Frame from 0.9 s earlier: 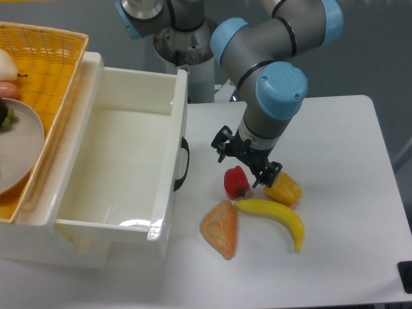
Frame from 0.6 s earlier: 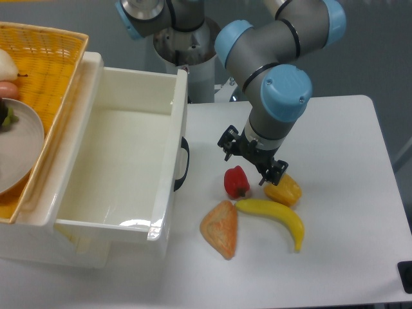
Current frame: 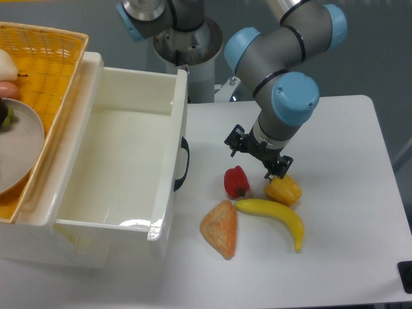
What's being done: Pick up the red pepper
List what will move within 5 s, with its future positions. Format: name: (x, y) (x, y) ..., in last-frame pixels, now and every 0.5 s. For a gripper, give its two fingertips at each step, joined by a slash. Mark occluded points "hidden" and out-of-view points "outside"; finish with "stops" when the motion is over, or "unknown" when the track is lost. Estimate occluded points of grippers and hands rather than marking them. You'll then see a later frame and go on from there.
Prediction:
gripper: (265, 174)/(235, 153) (273, 172)/(240, 159) (269, 170)/(236, 164) (257, 178)/(225, 171) (255, 180)/(224, 173) (256, 184)/(225, 178) (256, 186)/(225, 180) (255, 186)/(225, 180) (254, 186)/(224, 181) (254, 190)/(223, 185) (257, 186)/(226, 180)

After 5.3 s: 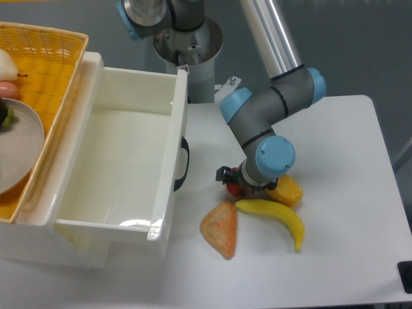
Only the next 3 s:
red pepper: (238, 182) (239, 182) (242, 182) (247, 182) (253, 181) (258, 179) (257, 177)
gripper: (255, 187)/(225, 181) (254, 187)/(226, 182) (252, 186)/(231, 183) (257, 188)/(237, 184) (264, 188)/(244, 181) (270, 186)/(252, 176) (266, 187)/(250, 172)

